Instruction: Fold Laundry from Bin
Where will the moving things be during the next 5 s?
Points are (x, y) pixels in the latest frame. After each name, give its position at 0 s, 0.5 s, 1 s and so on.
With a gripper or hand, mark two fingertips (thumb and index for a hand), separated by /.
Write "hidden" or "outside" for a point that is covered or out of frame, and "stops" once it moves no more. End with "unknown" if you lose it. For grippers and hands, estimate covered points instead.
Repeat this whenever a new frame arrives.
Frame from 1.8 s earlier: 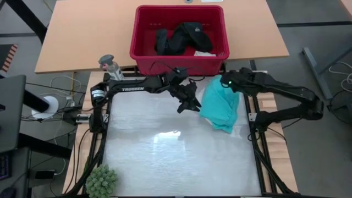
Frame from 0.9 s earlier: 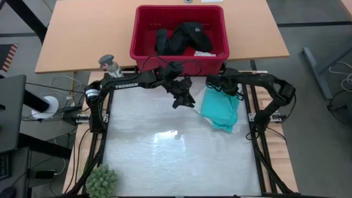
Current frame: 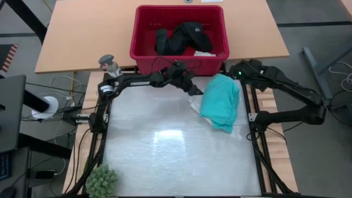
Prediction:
turquoise garment: (221, 103) (221, 103) (221, 103) (221, 103) (221, 103) (216, 101) stops
robot's left gripper: (200, 90)/(203, 93) (201, 93)/(205, 94) (202, 92)/(207, 94) (208, 97)/(213, 97) (210, 99)/(210, 99) (208, 89)/(208, 89) (204, 98)/(205, 99) (202, 88)/(205, 88) (197, 84)/(200, 84) (190, 92)/(192, 93) (189, 100)/(189, 100)
robot's right gripper: (239, 73)/(242, 74) (235, 75)/(239, 76) (232, 75)/(236, 76) (231, 76)/(235, 77) (230, 78)/(234, 78) (230, 79)/(234, 80) (225, 85)/(230, 85) (214, 96)/(218, 96) (214, 106)/(218, 105) (213, 94)/(218, 94) (218, 92)/(222, 92)

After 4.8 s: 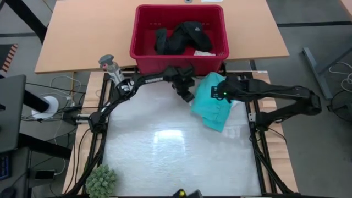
turquoise garment: (213, 101) (218, 103) (223, 105) (226, 106) (227, 105) (227, 104) (227, 103) (228, 102) (228, 99) stops
white garment: (213, 101) (217, 103) (220, 106) (221, 106) (222, 106) (222, 105) (223, 104) (224, 103) (225, 101) stops
robot's left gripper: (187, 98)/(188, 100) (199, 105)/(199, 105) (209, 121)/(209, 121) (187, 94)/(187, 94) (171, 81)/(171, 81) (161, 81)/(161, 81) (156, 81)/(156, 81) (154, 79)/(154, 79) (161, 74)/(161, 74) (167, 64)/(167, 65) (173, 34)/(178, 41)
robot's right gripper: (217, 91)/(222, 91) (217, 96)/(221, 96) (221, 99)/(225, 99) (220, 94)/(220, 94) (225, 93)/(225, 93) (227, 89)/(227, 89) (223, 93)/(223, 93) (225, 114)/(225, 114) (230, 104)/(230, 104) (231, 99)/(234, 99) (221, 90)/(223, 90)

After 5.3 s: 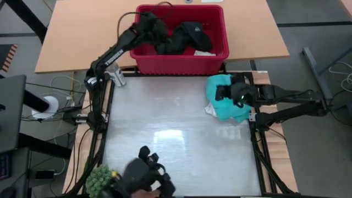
black shorts: (183, 40) (183, 40) (183, 40) (183, 40) (183, 40) (183, 38) (200, 49) (210, 89) (187, 124) (180, 119) (179, 120)
hand on the left: (159, 191)/(151, 183) outside outside outside (137, 194)/(130, 189) (138, 194)/(130, 189) (137, 194)/(130, 189) (136, 195)/(129, 190) outside outside outside
hand on the right: outside outside (200, 147)/(216, 137) (197, 139)/(210, 131) (201, 141)/(211, 131) (208, 142)/(215, 132) outside outside outside outside outside
robot's left gripper: (169, 36)/(175, 40) (158, 26)/(162, 31) (150, 24)/(156, 30) (147, 22)/(154, 26) (154, 27)/(161, 30) (154, 27)/(160, 30) (152, 25)/(159, 29) (159, 30)/(164, 33) (158, 51)/(160, 53) (141, 61)/(146, 67) (145, 94)/(149, 103)
robot's right gripper: (217, 85)/(219, 85) (200, 30)/(203, 29) (191, 17)/(200, 13) (188, 31)/(195, 27) (192, 38)/(197, 35) (193, 25)/(194, 25) outside (200, 67)/(200, 67) (179, 81)/(178, 81) (188, 134)/(187, 134) (194, 139)/(194, 130)

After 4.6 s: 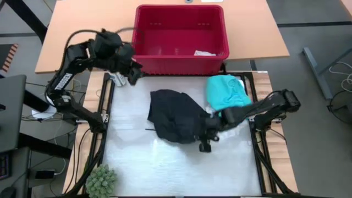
black shorts: (178, 118) (180, 120) (181, 122) (181, 123) (184, 125) (186, 125) (188, 125) (189, 125) stops
robot's left gripper: (142, 67)/(147, 73) (145, 99)/(150, 108) (145, 120)/(151, 125) (148, 121)/(154, 123) (158, 130)/(162, 132) (175, 120)/(175, 120) (179, 112)/(179, 112) (179, 111)/(179, 111) (179, 111)/(180, 111) (174, 110)/(174, 112) (157, 121)/(159, 127)
robot's right gripper: (192, 139)/(192, 137) (193, 137)/(194, 128) (199, 131)/(201, 122) (194, 132)/(196, 122) (191, 131)/(193, 122) (189, 137)/(189, 128) (184, 121)/(186, 111) (180, 118)/(183, 108) (180, 115)/(181, 112) (185, 113)/(185, 112) (188, 107)/(188, 106)

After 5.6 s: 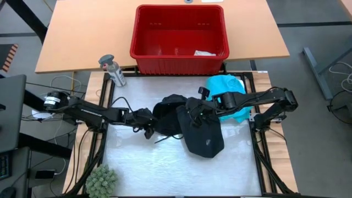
black shorts: (191, 124) (190, 118) (189, 114) (180, 111) (176, 134) (171, 158) (167, 152) (165, 139) (165, 132) (166, 129) (165, 128)
robot's left gripper: (155, 124)/(158, 128) (158, 133)/(159, 134) (148, 128)/(148, 128) (127, 123)/(127, 123) (109, 148)/(109, 148) (102, 163)/(102, 163) (116, 135)/(116, 135) (117, 126)/(117, 126) (121, 111)/(121, 111) (126, 105)/(128, 110) (126, 97)/(130, 107)
robot's right gripper: (188, 107)/(188, 106) (190, 94)/(190, 93) (203, 85)/(203, 85) (212, 84)/(212, 83) (218, 123)/(218, 122) (219, 132)/(220, 131) (199, 125)/(199, 125) (197, 109)/(198, 109) (193, 92)/(193, 92) (191, 89)/(196, 82) (196, 77)/(202, 69)

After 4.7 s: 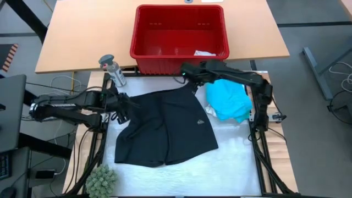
robot's left gripper: (125, 100)/(129, 109) (129, 99)/(132, 109) (135, 98)/(137, 109) (135, 98)/(137, 108) (135, 99)/(137, 109) (135, 100)/(136, 110) (120, 102)/(121, 110) (110, 94)/(119, 99) (120, 97)/(129, 102) (122, 96)/(132, 99) (124, 98)/(132, 100)
robot's right gripper: (191, 85)/(196, 77) (200, 81)/(205, 72) (221, 86)/(224, 76) (225, 90)/(228, 80) (224, 91)/(227, 80) (224, 95)/(226, 84) (228, 98)/(230, 87) (229, 97)/(232, 86) stops

